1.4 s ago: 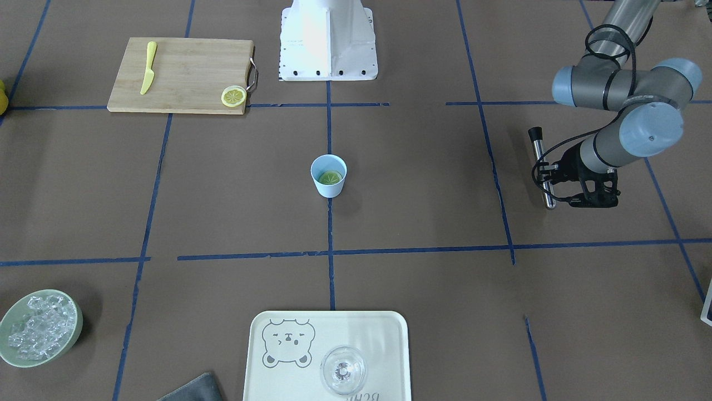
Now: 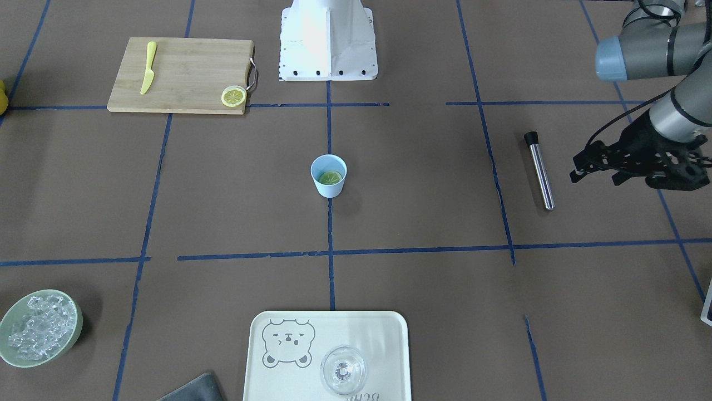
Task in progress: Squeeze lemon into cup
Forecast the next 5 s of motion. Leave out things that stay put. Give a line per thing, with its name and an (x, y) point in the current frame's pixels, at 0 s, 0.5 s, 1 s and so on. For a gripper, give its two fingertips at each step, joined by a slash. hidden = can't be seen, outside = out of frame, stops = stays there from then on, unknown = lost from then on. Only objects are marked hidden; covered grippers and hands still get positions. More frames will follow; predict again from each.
robot's left gripper: (612, 182)/(573, 179) (680, 182)/(637, 177) outside/(704, 173) outside outside outside stops

